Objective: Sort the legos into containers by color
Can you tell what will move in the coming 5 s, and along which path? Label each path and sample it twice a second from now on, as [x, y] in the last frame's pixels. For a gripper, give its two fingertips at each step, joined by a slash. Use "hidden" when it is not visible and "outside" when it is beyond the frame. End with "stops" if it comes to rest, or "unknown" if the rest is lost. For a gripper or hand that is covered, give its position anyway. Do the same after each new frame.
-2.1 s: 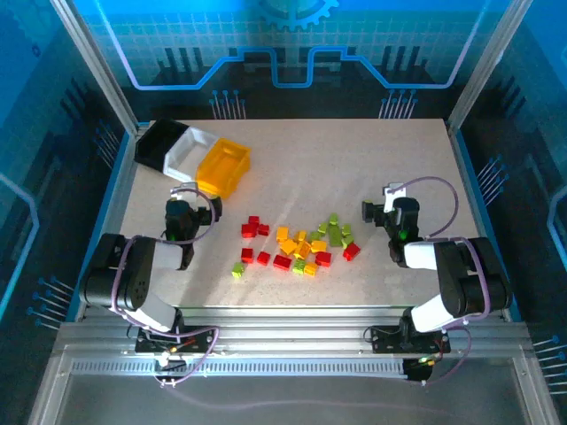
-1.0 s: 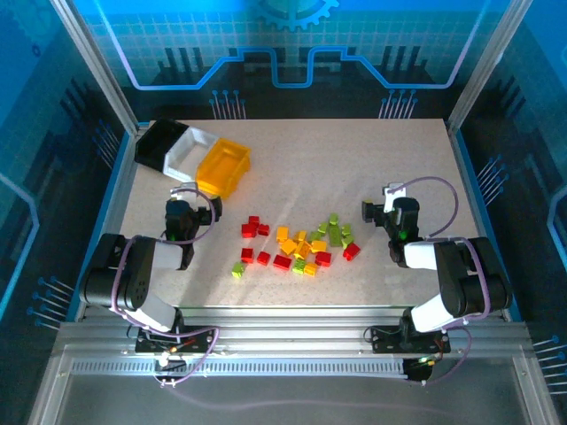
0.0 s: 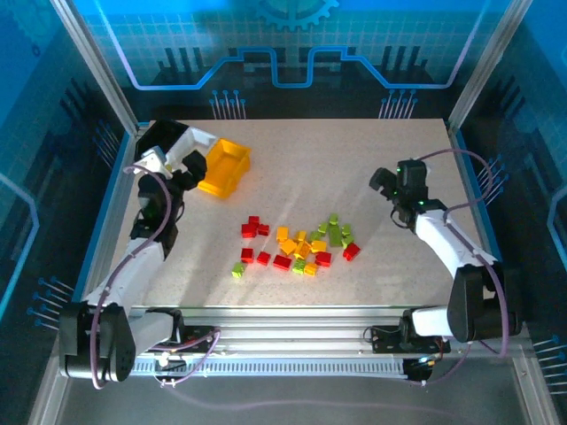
black container: [160, 145] [160, 145] [161, 146] [161, 146] [175, 152] [204, 167] [225, 178] [233, 181] [242, 184] stops
white container: [190, 156] [190, 156] [191, 156] [191, 157] [209, 160] [243, 169] [265, 178] [273, 181] [282, 183] stops
yellow container: [222, 167] [222, 167] [223, 168] [224, 168] [243, 167] [281, 171] [303, 178] [312, 181] [321, 183] stops
robot's left gripper: [170, 166]/[194, 152] [180, 165]/[199, 149] [190, 158]/[213, 150] [195, 162]/[217, 160] [214, 165]/[226, 165] [259, 173]/[265, 173] [288, 187]/[294, 187] [295, 187]/[301, 187] [293, 186]/[321, 185] [265, 179]/[297, 175] [242, 205]/[273, 201]
robot's right gripper: [380, 177]/[406, 193] [281, 175]/[308, 184] [283, 183]/[310, 192] [297, 186]/[323, 196] [313, 185]/[339, 197] [338, 190]/[362, 206] [356, 194]/[379, 212] [364, 198]/[387, 217] [363, 204]/[386, 222] [348, 239]/[372, 251] [344, 254]/[366, 262]

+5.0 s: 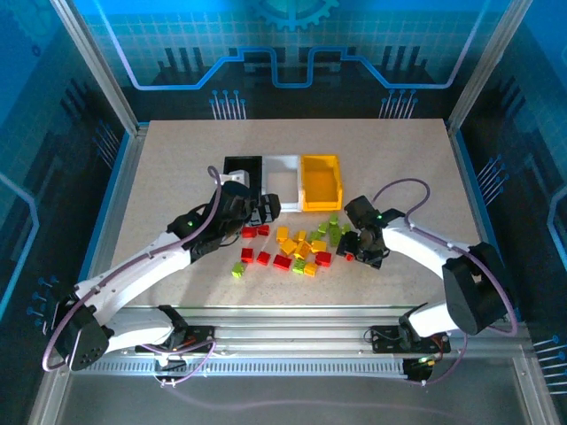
red lego brick: [351, 251] [354, 253] [361, 253] hidden [317, 184] [317, 183] [317, 182] [317, 182] [317, 182] [317, 182] hidden
green lego brick: hidden hidden [348, 240] [348, 240] [348, 240] [348, 240] [348, 241] [350, 244] [342, 235] [306, 205] [278, 186]
robot's left gripper: [242, 205]/[273, 201] [242, 207]/[272, 202] [240, 206]/[270, 200] [232, 215]/[261, 205] [219, 227]/[249, 217] [216, 231]/[246, 221] [218, 232]/[248, 222] [220, 232]/[250, 222] [221, 232]/[250, 222] [219, 232]/[248, 222] [215, 234]/[244, 224]
robot's right gripper: [344, 254]/[366, 262] [348, 252]/[365, 258] [356, 252]/[366, 255] [331, 195]/[341, 197] [314, 182]/[327, 183] [316, 184]/[338, 187] [338, 238]/[359, 244] [347, 235]/[361, 241] [352, 236]/[359, 239] [294, 193]/[301, 193] [269, 181]/[287, 181]

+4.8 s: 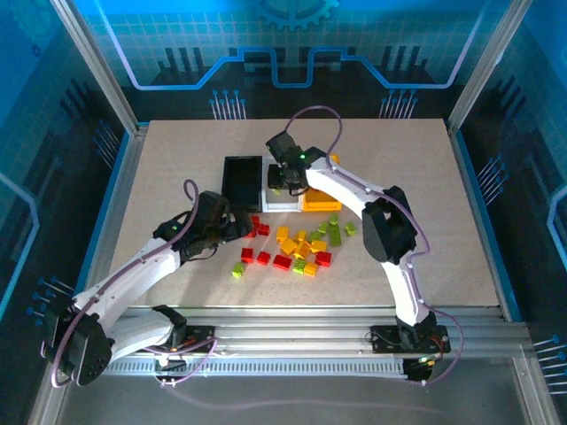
yellow lego brick: [282, 234] [282, 234] [282, 234] hidden hidden hidden hidden [250, 185] hidden [250, 185] [250, 185]
robot's left gripper: [215, 234]/[245, 223] [217, 233]/[244, 225] [226, 256]/[255, 255] [261, 238]/[286, 241] [271, 232]/[290, 234] [275, 229]/[284, 230] [236, 179]/[245, 177] [230, 179]/[253, 172] [240, 199]/[271, 194] [226, 228]/[257, 222] [225, 230]/[256, 224]
robot's right gripper: [274, 182]/[285, 182] [274, 179]/[294, 180] [309, 215]/[330, 217] [324, 217]/[345, 221] [340, 216]/[360, 222] [344, 216]/[364, 222] [345, 217]/[365, 224] [344, 223]/[365, 230] [321, 248]/[343, 253] [316, 255]/[337, 259] [326, 252]/[338, 254]

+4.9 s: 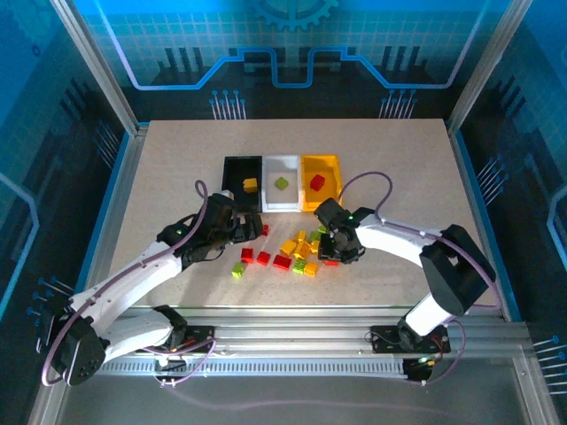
red lego brick: [331, 259] [326, 216] [322, 185] [323, 195] stops
green lego brick: [237, 270] [237, 270] [237, 270] [237, 270] [237, 269] [236, 268] [250, 248] [273, 215] [290, 189] [285, 189] [285, 189]
robot's left gripper: [226, 229]/[256, 223] [226, 232]/[256, 225] [223, 235]/[253, 229] [220, 250]/[246, 246] [227, 268]/[248, 266] [234, 268]/[241, 267] [252, 223]/[259, 222] [281, 179]/[288, 179] [280, 180]/[296, 180] [275, 187]/[306, 186] [236, 235]/[266, 231]
robot's right gripper: [325, 256]/[337, 258] [321, 193]/[333, 195] [317, 181]/[333, 184] [315, 181]/[335, 185] [321, 193]/[341, 198] [325, 189]/[345, 195] [333, 196]/[352, 204] [346, 204]/[365, 212] [348, 214]/[367, 223] [345, 227]/[363, 234] [347, 226]/[356, 229]

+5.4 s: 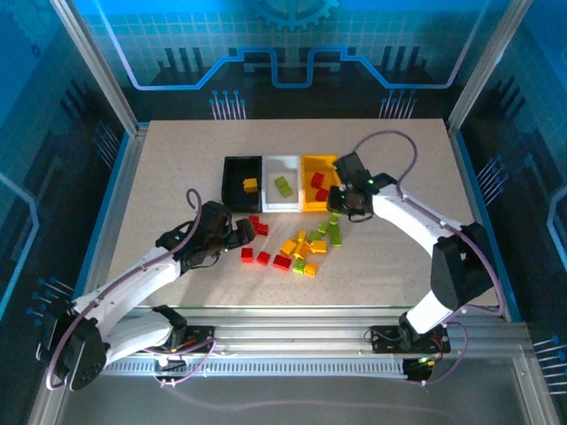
green lego brick: [337, 211] [301, 194] [287, 193] stops
red lego brick: [247, 255] [247, 255] hidden hidden hidden hidden [329, 192] stops
robot's left gripper: [218, 240]/[247, 230] [216, 243]/[245, 233] [224, 251]/[250, 245] [236, 257]/[254, 255] [262, 230]/[272, 230] [324, 178]/[334, 179] [318, 178]/[344, 181] [277, 212]/[304, 214] [244, 248]/[270, 249] [250, 254]/[265, 256] [262, 241]/[271, 241]
robot's right gripper: [334, 205]/[340, 206] [286, 181]/[294, 181] [276, 176]/[294, 177] [294, 187]/[313, 188] [323, 213]/[343, 216] [344, 233]/[364, 239] stops

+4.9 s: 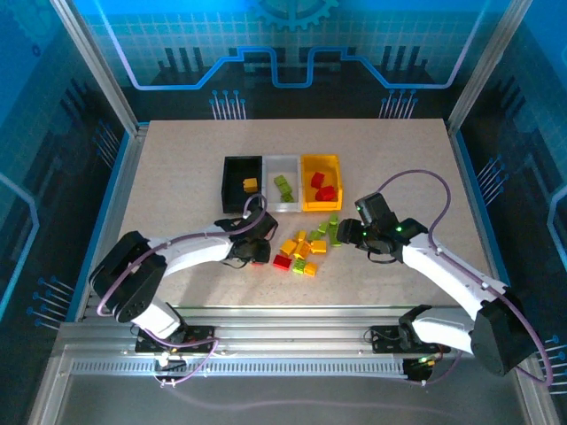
red lego brick: [258, 258] hidden hidden [313, 197] [313, 197] [313, 197] [313, 197] [313, 197] [313, 197] hidden hidden
long green lego brick: [334, 236] [334, 236] [334, 236] [334, 236] [336, 236] [343, 237] hidden hidden [274, 192] stops
robot's left gripper: [254, 253]/[263, 254] [305, 188]/[313, 189] [313, 177]/[337, 181] [294, 178]/[325, 180] [248, 233]/[279, 234] [243, 231]/[274, 230] [224, 232]/[255, 228] [218, 241]/[249, 236] [219, 245]/[250, 241] [260, 258]/[288, 267] [267, 257]/[290, 266]
robot's right gripper: [343, 233]/[363, 239] [344, 233]/[363, 239] [346, 231]/[366, 238] [343, 239]/[361, 245] [330, 233]/[349, 237] [337, 239]/[350, 240] [330, 221]/[340, 221] [276, 187]/[286, 186] [268, 182]/[287, 181] [300, 196]/[320, 198] [310, 201]/[331, 204]

